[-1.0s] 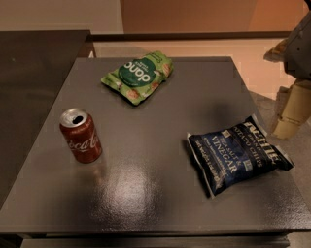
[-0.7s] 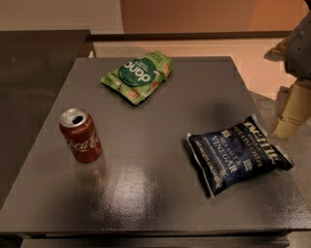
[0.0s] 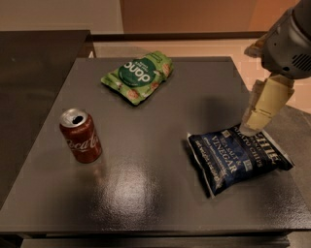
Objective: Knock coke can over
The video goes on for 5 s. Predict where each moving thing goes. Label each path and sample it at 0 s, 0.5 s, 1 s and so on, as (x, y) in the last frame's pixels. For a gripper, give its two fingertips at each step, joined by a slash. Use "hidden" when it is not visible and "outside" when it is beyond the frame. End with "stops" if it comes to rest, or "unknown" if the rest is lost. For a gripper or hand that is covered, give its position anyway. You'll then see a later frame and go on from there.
red Coca-Cola can: (81, 136) (81, 136) (81, 136) (81, 136) (81, 136) (81, 136) (81, 136) (81, 136) (81, 136) (81, 134) (80, 129)
robot gripper: (246, 132)/(246, 52) (215, 134)/(217, 60) (184, 136)/(189, 67) (157, 138)/(163, 73) (139, 143)/(141, 74) (123, 148)/(121, 78) (111, 155)/(102, 87) (108, 158)/(101, 87) (98, 161)/(94, 90) (88, 158)/(87, 91) (81, 146)/(83, 94)

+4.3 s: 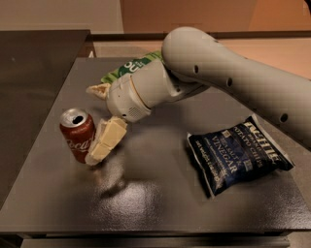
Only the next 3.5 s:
red Coca-Cola can: (81, 136) (80, 130) (80, 125) (82, 115) (91, 105) (102, 103) (114, 109) (120, 116)
robot gripper: (90, 162)/(88, 91) (83, 150)/(84, 93) (77, 139)/(80, 95) (75, 125)/(79, 92) (86, 116)/(86, 82) (101, 114)/(96, 80) (113, 120)/(105, 86) (118, 126)/(110, 93)

